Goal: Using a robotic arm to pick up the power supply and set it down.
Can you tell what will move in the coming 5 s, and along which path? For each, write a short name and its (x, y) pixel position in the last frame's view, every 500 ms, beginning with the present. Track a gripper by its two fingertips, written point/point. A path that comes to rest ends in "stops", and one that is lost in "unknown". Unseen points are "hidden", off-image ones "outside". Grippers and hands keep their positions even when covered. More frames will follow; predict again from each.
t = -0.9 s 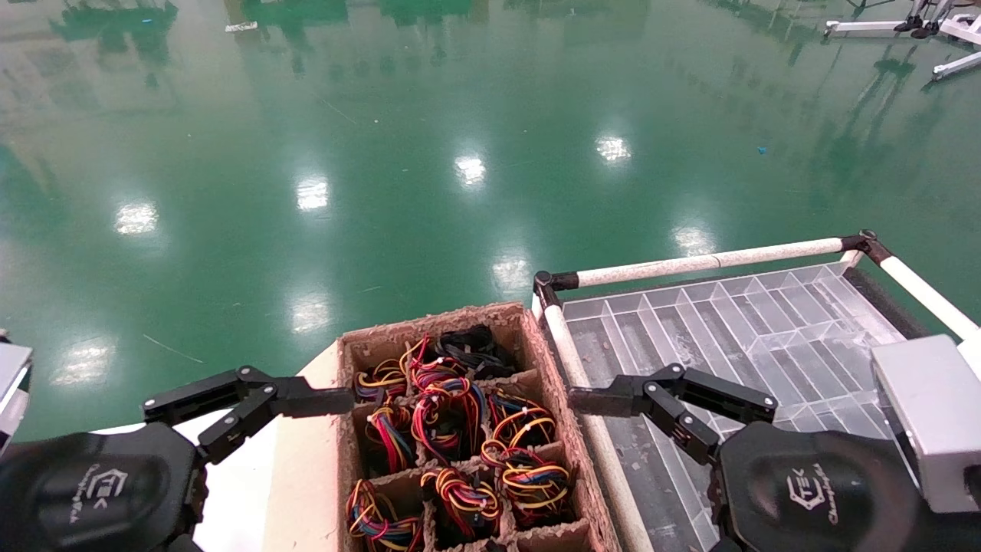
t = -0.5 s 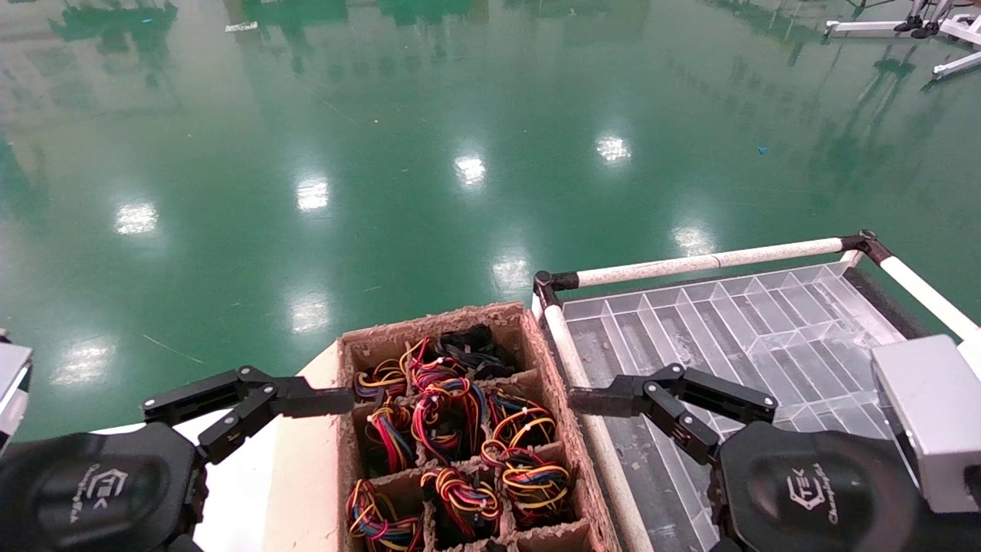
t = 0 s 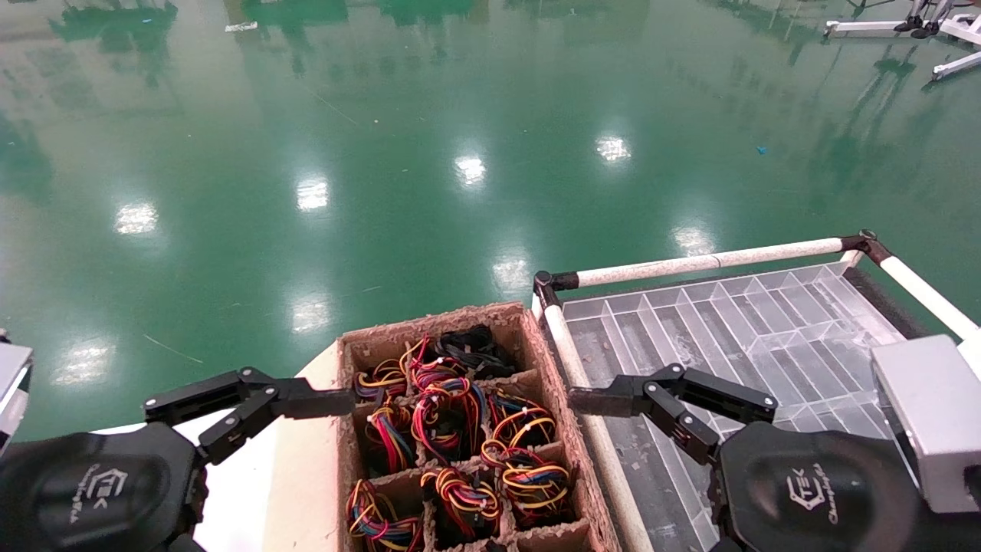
grey power supply with coloured cables: hidden hidden hidden hidden hidden hidden hidden hidden hidden (563, 437) (579, 325)
robot's left gripper: outside/(351, 401) outside/(360, 411) (375, 516)/(375, 438) (380, 485)/(380, 463) (381, 478)/(381, 469) (381, 478)/(381, 469) (381, 479)/(381, 469) (379, 496)/(379, 453) (368, 537)/(368, 423) outside/(355, 404) outside/(351, 400)
robot's right gripper: outside/(579, 437) outside/(579, 437) outside/(582, 437) outside/(605, 476) outside/(608, 532) outside/(586, 545) outside outside (585, 518)/(584, 509) (590, 324)/(591, 316) (609, 200)/(611, 193)

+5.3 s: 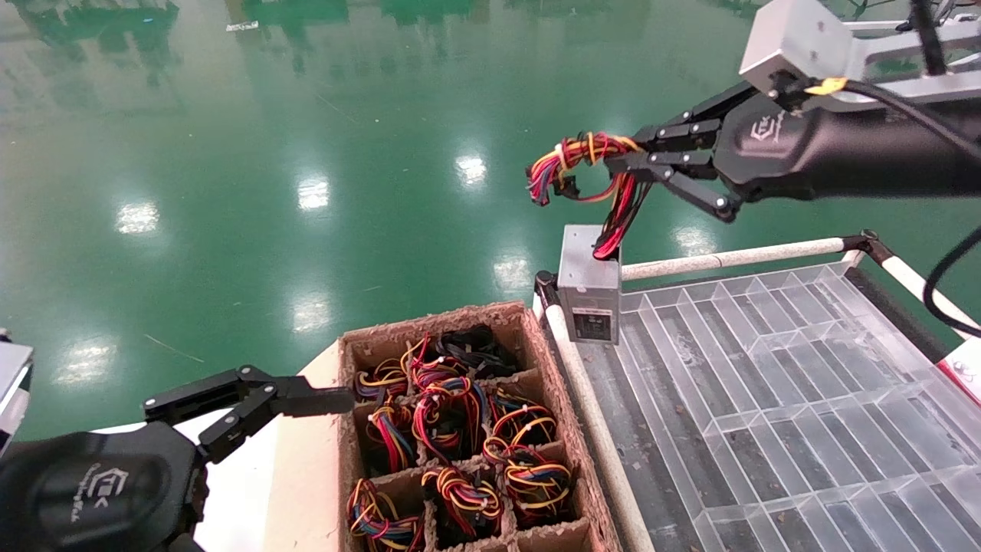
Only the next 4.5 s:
grey power supply with coloured cables: (589, 258) (595, 282) (594, 293) (585, 301) (589, 301) (596, 303) (597, 308) (589, 313) (584, 319) (584, 319)
robot's right gripper: (616, 179)/(618, 173) (616, 201)/(618, 195) (591, 217)/(592, 212) (580, 222)/(581, 217) (590, 225)/(592, 221) (609, 236)/(611, 232) (610, 241)/(613, 233) (600, 256)/(612, 230) (583, 269)/(607, 227) (580, 272)/(611, 223)

